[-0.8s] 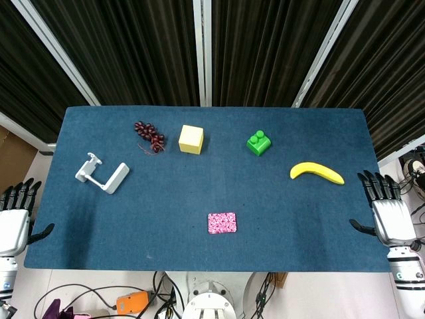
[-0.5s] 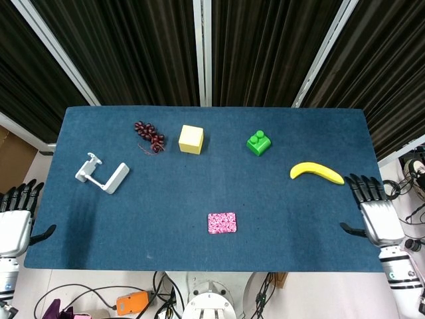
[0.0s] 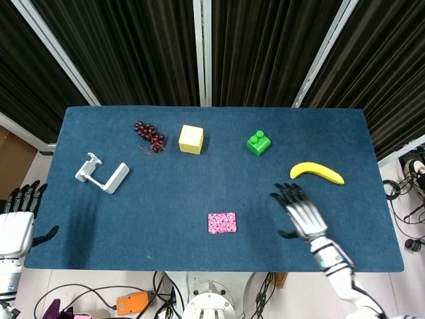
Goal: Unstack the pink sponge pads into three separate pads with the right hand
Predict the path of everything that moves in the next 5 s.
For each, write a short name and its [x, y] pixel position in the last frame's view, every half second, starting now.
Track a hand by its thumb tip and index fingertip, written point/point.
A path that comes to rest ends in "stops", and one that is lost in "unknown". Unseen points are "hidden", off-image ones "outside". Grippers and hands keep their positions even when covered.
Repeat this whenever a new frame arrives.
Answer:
pink patterned sponge pad: [222, 223] [222, 223] [222, 223] [222, 223] [222, 223] [224, 209] [229, 196] [232, 190] stops
right robot hand: [278, 232]/[270, 194] [232, 239]/[223, 208] [226, 235]/[219, 209] [225, 234]/[219, 210] [224, 233]/[219, 210] [227, 220]/[222, 197] [232, 207]/[227, 185] [236, 203]/[228, 180] [235, 228]/[225, 201] [231, 233]/[221, 209] [227, 233]/[219, 210]

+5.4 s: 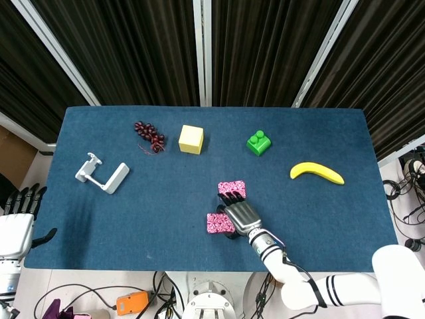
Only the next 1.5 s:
pink patterned sponge pad: [221, 223] [254, 209] [275, 213] [276, 215]
left robot hand: [56, 229]/[46, 187] [60, 227]/[51, 185] [63, 226]/[55, 184] [63, 225]/[54, 182]
right robot hand: [225, 233]/[218, 210] [260, 222]/[252, 196] [279, 225]/[274, 197] [306, 213]/[305, 178]

